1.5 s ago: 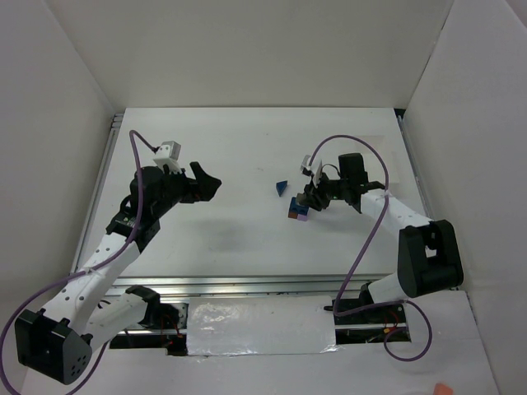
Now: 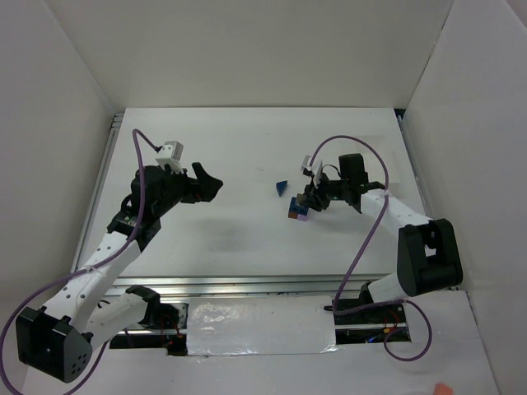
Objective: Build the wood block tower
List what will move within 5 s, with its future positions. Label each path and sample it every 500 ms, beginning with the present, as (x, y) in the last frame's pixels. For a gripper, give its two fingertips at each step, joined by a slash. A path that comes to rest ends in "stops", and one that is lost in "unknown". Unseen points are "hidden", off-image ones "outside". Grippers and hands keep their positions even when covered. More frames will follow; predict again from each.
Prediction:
robot's left gripper: (199, 180)/(221, 181) (201, 181)/(223, 182) (202, 182)/(225, 183) (202, 182)/(225, 184) (204, 182)/(226, 185) (205, 183)/(227, 186) (210, 182)/(232, 186) (222, 168)/(244, 173) (252, 169)/(272, 174) (268, 175)/(287, 183) (271, 182)/(285, 189)
robot's right gripper: (300, 203)/(303, 195) (300, 203)/(303, 195) (300, 204)/(305, 193) (300, 205)/(306, 193) (301, 205)/(307, 192) (302, 205)/(308, 192) (301, 211)/(308, 190) (311, 202)/(321, 177) (332, 145)/(357, 126) (335, 141)/(361, 125) (338, 144)/(365, 128)

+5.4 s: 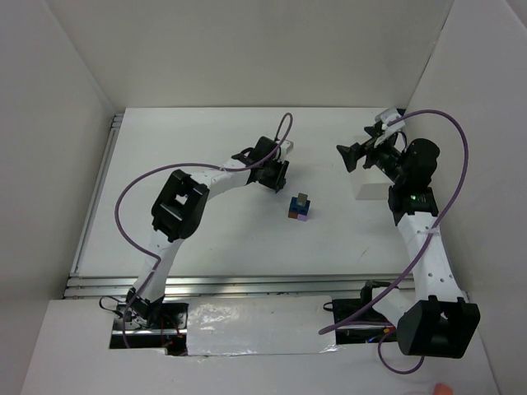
blue triangular block: (280, 186) hidden hidden hidden hidden hidden hidden hidden hidden (295, 190) (292, 191)
robot's left gripper: (275, 183)/(282, 187) (259, 178)/(267, 183) (256, 170)/(262, 180) (264, 182)/(268, 194) (270, 182)/(273, 194) (271, 178)/(274, 190) (272, 175)/(276, 187) (270, 165)/(280, 196) (248, 171)/(265, 198) (236, 179)/(256, 199) (278, 183)/(285, 211)
robot's right gripper: (338, 145)/(364, 128) (332, 150)/(356, 131) (290, 180)/(298, 161) (277, 185)/(279, 169) (266, 182)/(270, 173) (265, 183)/(269, 174) (264, 184)/(267, 178) (265, 184)/(267, 179) (290, 177)/(292, 169) (295, 185)/(297, 176) (287, 194)/(288, 183)

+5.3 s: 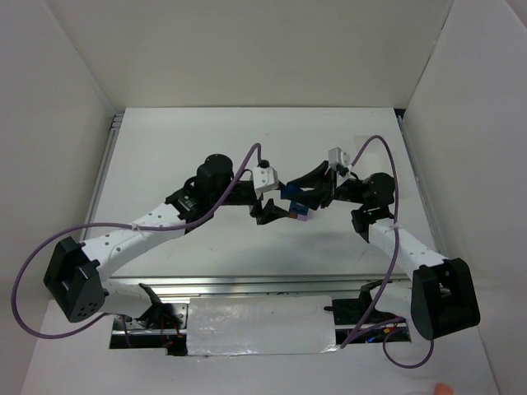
blue triangular block: (290, 192) (289, 193) (288, 194) (285, 194) (284, 195) (284, 197) (289, 195) (299, 191) (302, 191) (302, 192) (301, 195)
robot's left gripper: (286, 188)/(290, 213) (287, 193)/(289, 204) (285, 189)/(288, 200) (281, 193)/(283, 204) (281, 192)/(284, 203) (280, 194)/(283, 205) (271, 183)/(280, 212) (225, 189)/(248, 208) (218, 189)/(244, 203) stops
robot's right gripper: (286, 195)/(287, 183) (285, 198)/(285, 186) (285, 195)/(285, 180) (287, 199)/(289, 179) (283, 204)/(283, 186) (283, 199)/(283, 190) (286, 191)/(287, 182) (300, 192)/(304, 184) (302, 192)/(306, 185) (302, 194)/(306, 186) (299, 197)/(303, 190)

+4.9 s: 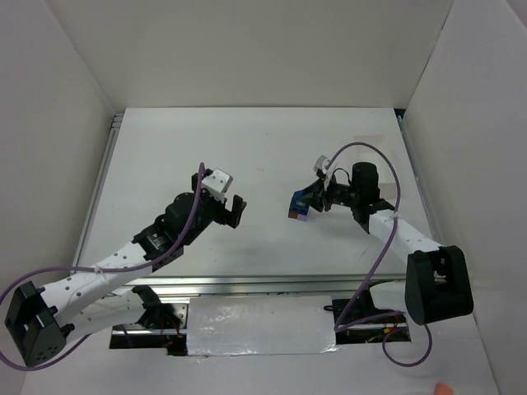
robot's left gripper: (220, 187)/(246, 202) (222, 188)/(247, 203) (225, 189)/(249, 204) (229, 190)/(252, 206) (232, 189)/(255, 206) (232, 189)/(255, 205) stops

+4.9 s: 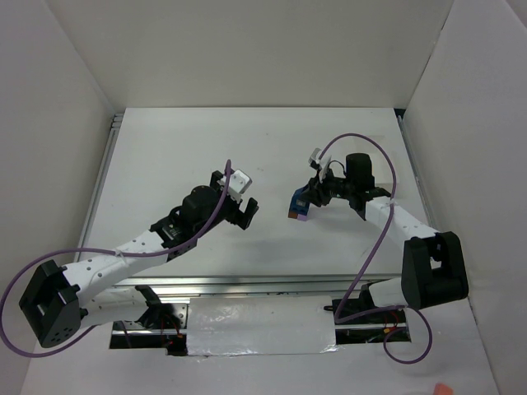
robot's right gripper: (299, 195)/(303, 188) (299, 195)/(303, 187) (300, 196)/(304, 189) (299, 196)/(303, 189) (299, 197)/(303, 190) (299, 197)/(303, 190) (299, 197)/(304, 189) (299, 199)/(304, 190) (299, 199)/(304, 189) (296, 205)/(307, 184) (298, 194)/(313, 173)

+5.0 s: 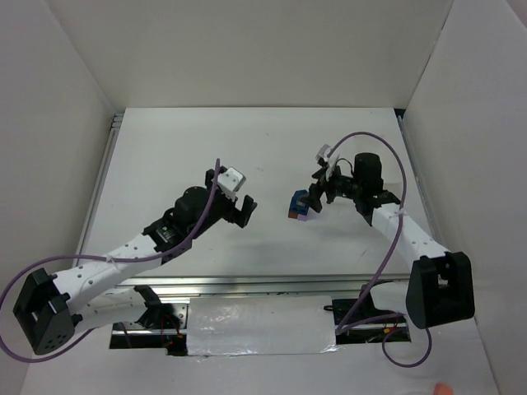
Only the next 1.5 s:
robot's left gripper: (233, 185)/(256, 202) (217, 180)/(244, 183) (193, 195)/(220, 192) (180, 215)/(206, 209)
robot's right gripper: (298, 197)/(312, 176) (314, 117)/(339, 118) (344, 153)/(367, 168) (351, 207)/(375, 221)

